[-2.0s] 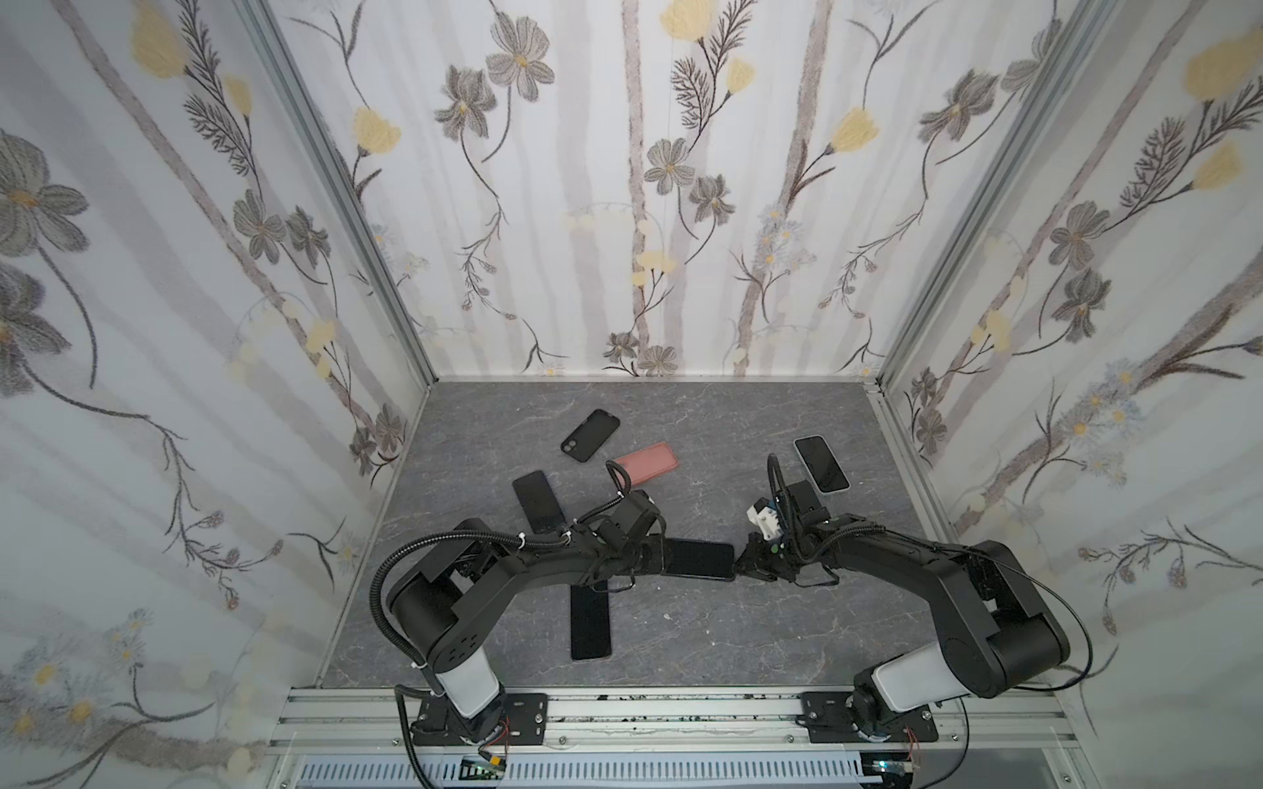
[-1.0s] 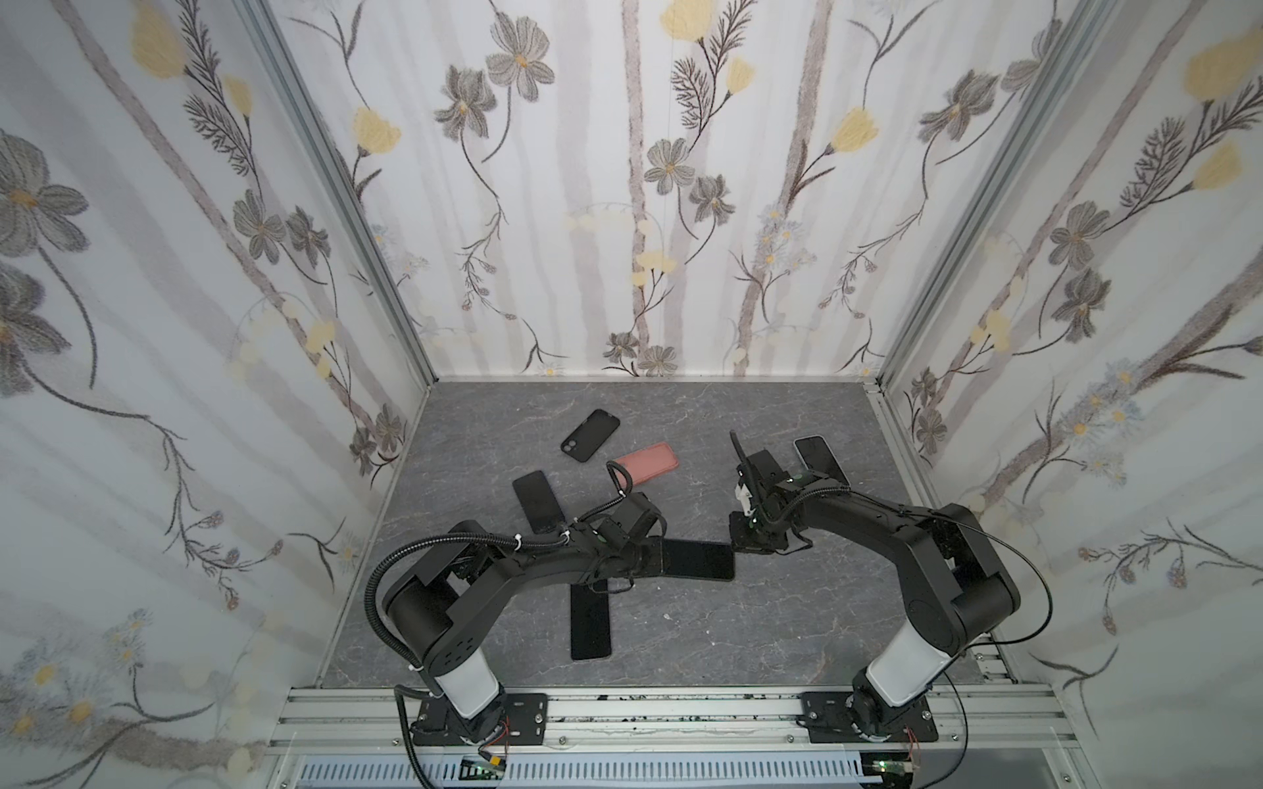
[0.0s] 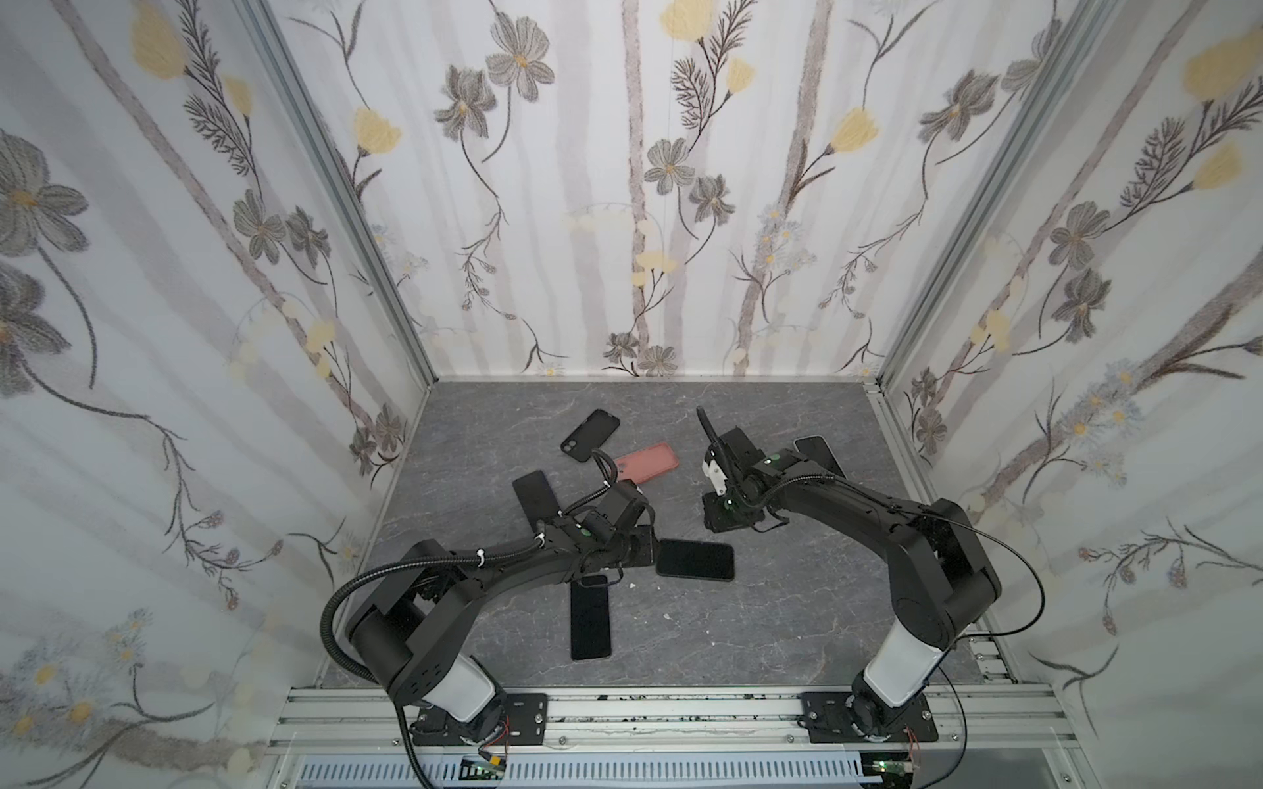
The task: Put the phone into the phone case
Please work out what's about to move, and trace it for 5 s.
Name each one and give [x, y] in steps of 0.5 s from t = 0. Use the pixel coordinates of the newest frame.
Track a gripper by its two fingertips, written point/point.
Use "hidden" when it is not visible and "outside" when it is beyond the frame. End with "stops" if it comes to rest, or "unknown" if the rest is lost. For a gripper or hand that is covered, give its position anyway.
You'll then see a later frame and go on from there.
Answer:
phone in black case: [695, 558] [695, 558] [695, 558] [695, 558] [697, 554] [724, 501] [758, 464] stops
robot's left gripper: [642, 549]/[659, 547] [586, 515]/[629, 519] [550, 508]/[599, 530] [547, 510]/[595, 529] [539, 511]/[588, 528] [545, 514]/[593, 524] [556, 506]/[604, 516] [548, 497]/[598, 501] [551, 513]/[602, 511] [545, 559]/[589, 547] [485, 546]/[531, 519]
robot's right gripper: [704, 528]/[717, 523] [677, 540]/[695, 499] [696, 576]/[700, 528] [690, 584]/[689, 539] [685, 573]/[688, 542] [708, 511]/[726, 492] [739, 467]/[766, 459] [732, 444]/[771, 436] [693, 483]/[737, 474] [601, 608]/[645, 584] [562, 628]/[608, 604]

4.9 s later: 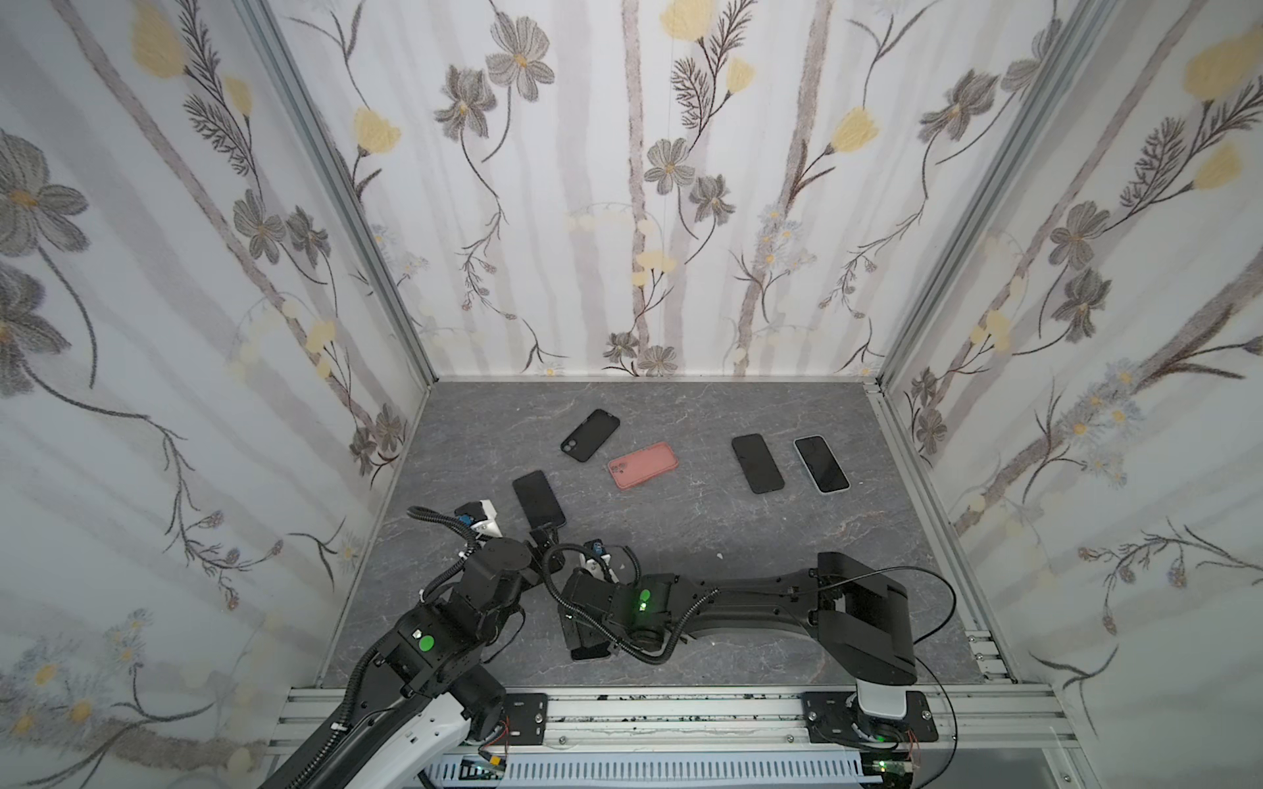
black phone with light rim: [590, 615] [590, 615] [592, 615] [611, 609] [641, 595] [662, 581] [662, 566] [657, 559] [646, 547] [597, 484] [568, 454]
robot's left gripper: [508, 551]/[554, 529] [448, 544]/[493, 511] [453, 540]/[499, 510] [469, 539]/[517, 512] [519, 530]/[569, 519] [568, 522]/[613, 516] [612, 532]/[643, 529] [629, 540]/[641, 539] [634, 533]/[636, 532] [584, 470]/[586, 469] [548, 446]/[550, 446]
robot's right gripper: [567, 628]/[613, 603] [561, 640]/[605, 613] [576, 640]/[609, 617] [594, 631]/[620, 608] [642, 617]/[663, 593] [651, 600]/[671, 576] [647, 583]/[666, 556] [639, 582]/[655, 552] [631, 579]/[649, 548] [614, 492]/[653, 457] [651, 479]/[669, 444]

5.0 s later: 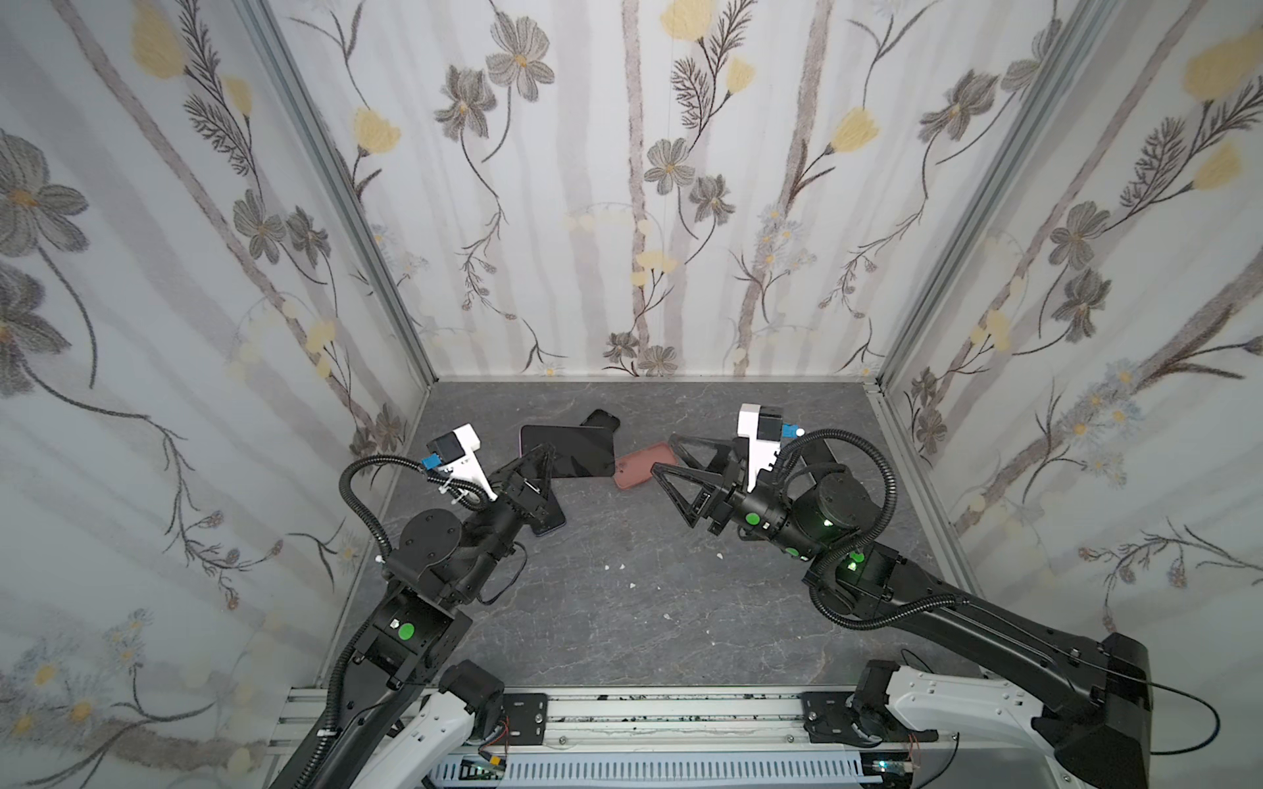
black phone with light rim: [566, 452] [583, 455] [580, 456] [590, 460] [594, 460] [655, 416] [704, 422] [754, 429] [756, 432] [746, 434] [725, 449]
pink phone case: [641, 466] [641, 466] [641, 466] [641, 466] [641, 466] [641, 466] [641, 466] [641, 466] [648, 503] [657, 550] [655, 550]
robot's left gripper: [548, 446]/[550, 445] [560, 444]/[561, 444] [558, 447]/[559, 448] [561, 450]/[562, 451] [564, 449]/[565, 451] [549, 414]/[574, 414] [612, 419]/[644, 411] [654, 464]/[684, 466] [671, 498]/[695, 508] [673, 548]/[696, 566] [662, 509]/[690, 523]
robot's right gripper: [651, 478]/[667, 444] [622, 487]/[632, 452] [619, 496]/[620, 463] [628, 480]/[628, 461] [627, 482]/[625, 473] [678, 438]/[678, 436] [773, 422]/[774, 422] [775, 437]/[777, 437] [772, 437]/[774, 437] [759, 444]/[760, 444] [742, 449]/[743, 449]

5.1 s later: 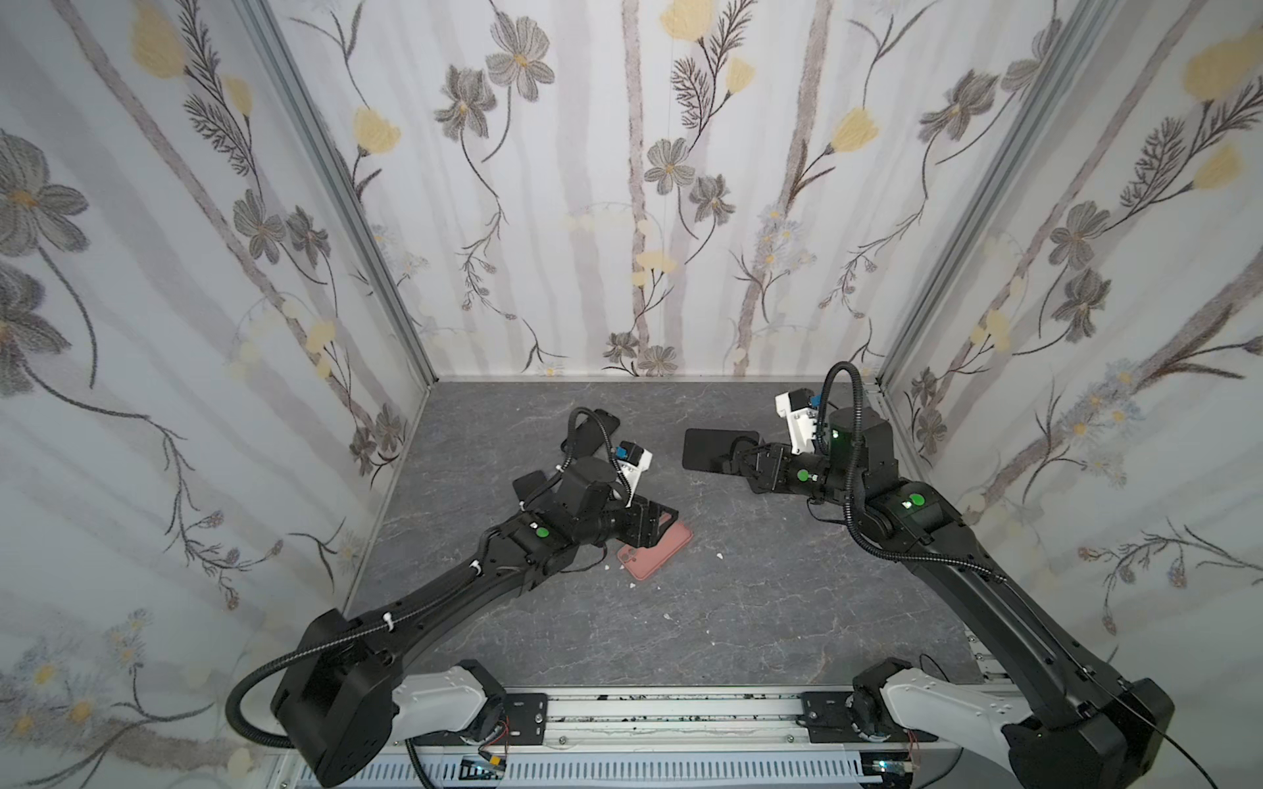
black phone with light rim: [720, 452] [679, 497] [659, 525] [660, 543] [663, 549] [665, 555] stops
robot's left gripper: [648, 503]/[677, 514] [595, 515]/[626, 509] [594, 563]/[620, 551] [611, 568]/[633, 555] [623, 565]/[643, 551] [627, 567]/[647, 553] [627, 576]/[647, 561] [619, 574]/[641, 561] [611, 575]/[633, 564] [625, 569]/[640, 564] [627, 570]/[641, 564]
robot's right gripper: [732, 458]/[734, 458] [690, 500]/[691, 500] [666, 521]/[667, 521] [666, 537]/[667, 537] [669, 544]/[670, 544] [681, 554]/[681, 554] [680, 566]/[680, 567] [683, 570]/[688, 570] [691, 560]/[707, 560] [704, 571]/[708, 571] [702, 577]/[703, 577]

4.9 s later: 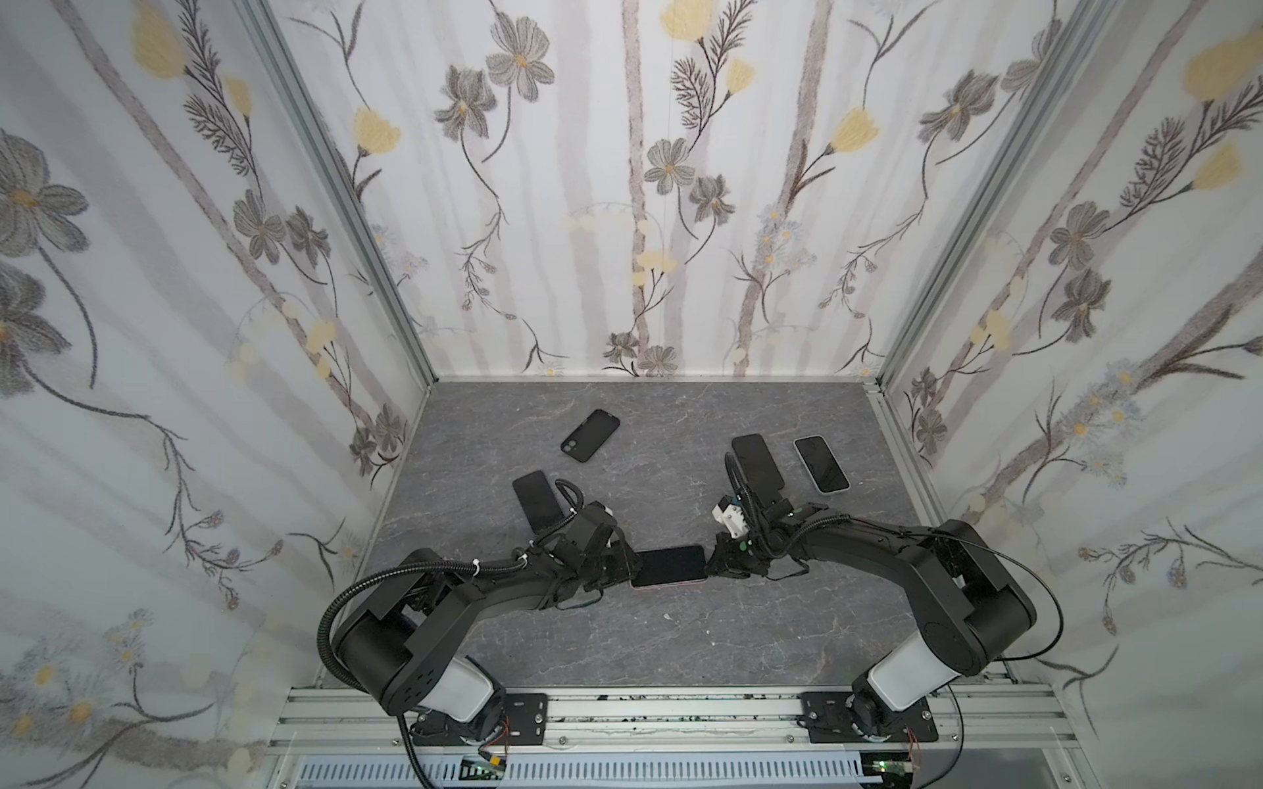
robot's right gripper: [702, 576]/[703, 576] [703, 582]/[704, 581] [703, 581]/[705, 581] [702, 581]/[705, 581] [704, 564]/[712, 562] [700, 546]/[708, 544] [702, 574]/[705, 573] [703, 579]/[705, 578] [704, 580]/[707, 579] [702, 561]/[711, 558] [700, 546]/[707, 544]

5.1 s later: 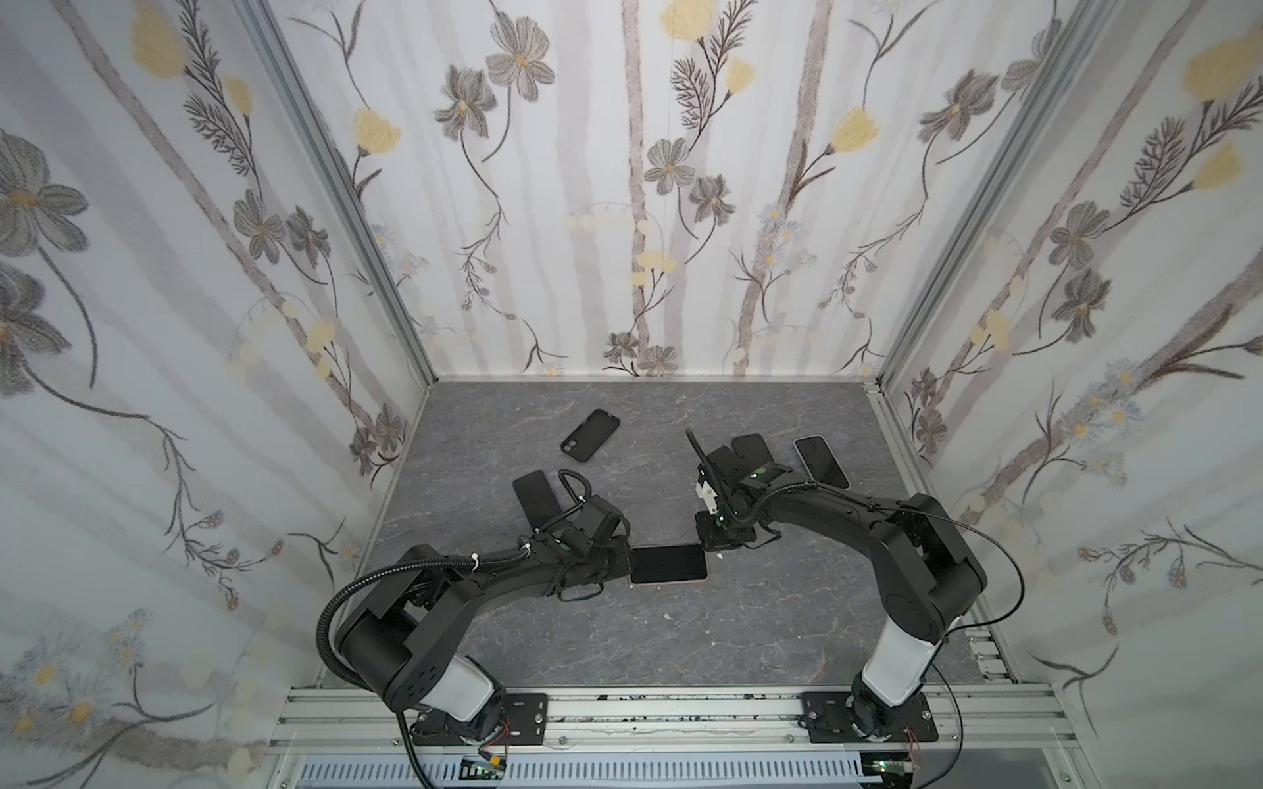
black phone with light rim: [667, 564] [667, 564] [667, 564] [667, 564] [667, 564] [667, 564] [667, 556] [684, 512] [706, 470] [714, 458] [714, 458]
pink phone case: [667, 564] [667, 564] [667, 564] [667, 564] [667, 564] [667, 564] [667, 557] [684, 513] [706, 470] [714, 458] [714, 458]
robot's left gripper: [617, 564]/[633, 559] [617, 565]/[633, 560] [608, 547]/[626, 543] [557, 518]/[587, 519] [543, 523]/[591, 538] [536, 520]/[587, 534] [535, 520]/[587, 534] [529, 519]/[581, 530] [522, 506]/[575, 505] [538, 466]/[574, 454] [556, 457]/[579, 446]
robot's right gripper: [700, 549]/[706, 547] [699, 557]/[702, 555] [672, 532]/[684, 525] [656, 533]/[668, 487] [660, 566]/[655, 513] [664, 584]/[656, 537] [665, 585]/[659, 545] [669, 524]/[677, 499] [693, 463]/[715, 450] [692, 442]/[727, 427] [689, 476]/[722, 456]

